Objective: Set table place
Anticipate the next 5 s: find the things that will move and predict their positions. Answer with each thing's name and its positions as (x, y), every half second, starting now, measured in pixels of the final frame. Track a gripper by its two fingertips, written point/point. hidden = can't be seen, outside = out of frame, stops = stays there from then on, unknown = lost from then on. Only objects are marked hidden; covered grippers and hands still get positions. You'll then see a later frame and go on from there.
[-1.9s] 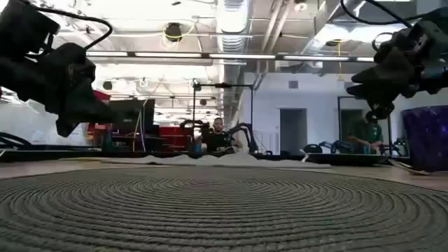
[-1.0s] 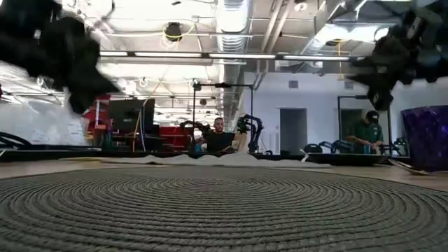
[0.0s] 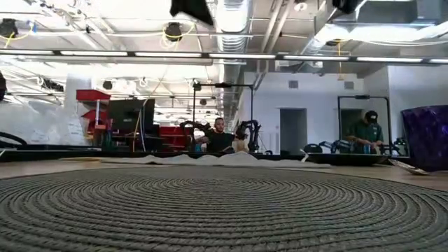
grey cloth napkin: (217, 161) (217, 161) (217, 161) (217, 161) (217, 161) (217, 161) (217, 161) (217, 161) (218, 161) (208, 153) (204, 142)
left gripper: (214, 26)/(211, 24) (184, 130)/(183, 127) (177, 128)/(176, 126) (150, 137)/(156, 134) (146, 140)/(153, 137) (140, 145)/(150, 142) (132, 150)/(143, 149) (124, 155)/(136, 157) (130, 158)/(136, 160) (141, 135)/(144, 135) (163, 98)/(167, 97)
right gripper: outside outside (310, 2)/(315, 0) (309, 3)/(313, 0) (308, 3)/(312, 0) (308, 5)/(311, 0) (308, 6)/(311, 0) (307, 7)/(311, 0) (307, 7)/(311, 0) (307, 7)/(310, 0) (302, 4)/(305, 0)

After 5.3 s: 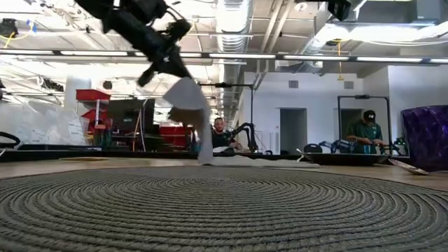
grey cloth napkin: (214, 136) (242, 140) (268, 147) (289, 156) (289, 156) (288, 156) (287, 156) (286, 156) (286, 156) (282, 155) (276, 154)
left gripper: (189, 78)/(193, 78) (244, 93)/(247, 92) (284, 105)/(289, 101) (272, 126)/(285, 113) (244, 149)/(261, 144) (240, 156)/(251, 153) (243, 145)/(247, 143) (241, 141)/(247, 139) (236, 151)/(247, 148) (233, 152)/(246, 149) (233, 148)/(242, 146)
right gripper: (294, 1)/(298, 0) (294, 1)/(298, 0) (294, 1)/(298, 0) (294, 1)/(298, 0) (294, 1)/(298, 0) (299, 4)/(301, 0) (303, 8)/(303, 0) (304, 10)/(302, 0) (305, 17)/(303, 3) (306, 22)/(304, 6) (307, 24)/(304, 8)

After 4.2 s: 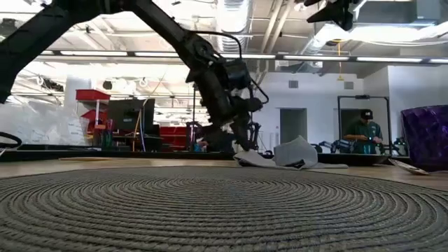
grey cloth napkin: (286, 156) (280, 155) (274, 154) (269, 148) (267, 122) (242, 127) (201, 158) stops
left gripper: (233, 155)/(249, 151) (233, 150)/(245, 148) (233, 146)/(241, 145) (234, 133)/(239, 133) (243, 87)/(247, 86) (217, 93)/(220, 91) (158, 150)/(164, 149) (158, 130)/(170, 127) (171, 136)/(186, 133) (172, 147)/(187, 142) (174, 147)/(189, 143)
right gripper: (306, 21)/(304, 5) (307, 23)/(304, 7) (307, 25)/(304, 9) (308, 26)/(304, 11) (307, 24)/(303, 10) (307, 24)/(302, 9) (307, 24)/(302, 10) (306, 27)/(301, 13) (302, 36)/(297, 22) stops

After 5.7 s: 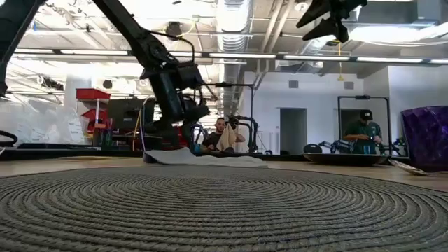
grey cloth napkin: (199, 158) (199, 158) (199, 158) (199, 158) (194, 157) (164, 155) (134, 152) (118, 149) (114, 146) (115, 153) (115, 153)
left gripper: (177, 149)/(191, 148) (185, 139)/(198, 139) (175, 149)/(189, 152) (177, 150)/(187, 153) (179, 150)/(182, 151) (156, 143)/(159, 143) (133, 136)/(136, 135) (126, 129)/(130, 128) (125, 125)/(128, 125) (129, 131)/(147, 132) (135, 146)/(145, 146)
right gripper: (302, 39)/(296, 27) (303, 41)/(297, 28) (304, 42)/(298, 29) (304, 42)/(298, 29) (304, 42)/(298, 30) (305, 43)/(298, 31) (305, 44)/(299, 32) (309, 47)/(302, 36) (311, 50)/(304, 38) stops

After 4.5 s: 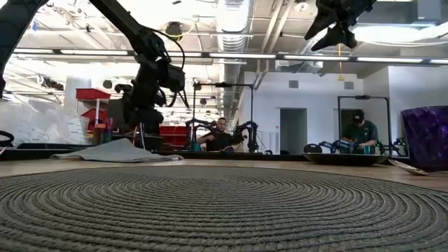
grey cloth napkin: (115, 153) (115, 153) (120, 154) (138, 156) (142, 156) (142, 156) (142, 156) (144, 154) (148, 139) (203, 101) (253, 90)
left gripper: (129, 131)/(147, 132) (135, 146)/(145, 147) (156, 152)/(159, 152) (206, 137)/(210, 136) (164, 143)/(169, 141) (141, 145)/(151, 145) (140, 148)/(150, 149) (147, 144)/(154, 145) (165, 109)/(169, 108) (213, 42)/(216, 41) (260, 22)/(263, 21)

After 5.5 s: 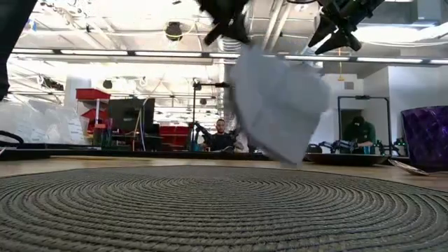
grey cloth napkin: (277, 105) (194, 148) (182, 154) (183, 158) (183, 158) (183, 158) (180, 150) (177, 146) (202, 152) (208, 158) (206, 159)
left gripper: (247, 45)/(251, 43) (196, 125)/(198, 125) (171, 140)/(176, 139) (156, 146)/(168, 143) (148, 152)/(159, 149) (149, 154)/(162, 157) (168, 136)/(172, 136) (188, 133)/(190, 132) (214, 143)/(217, 143) (233, 145)/(240, 140) (225, 140)/(234, 133)
right gripper: (315, 54)/(308, 46) (315, 54)/(308, 46) (316, 54)/(309, 47) (320, 59)/(312, 52) (321, 67)/(314, 60) (320, 67)/(312, 59) (319, 66)/(312, 59) (316, 62)/(309, 55) (315, 62)/(308, 54) (315, 62)/(308, 54) (319, 66)/(311, 57)

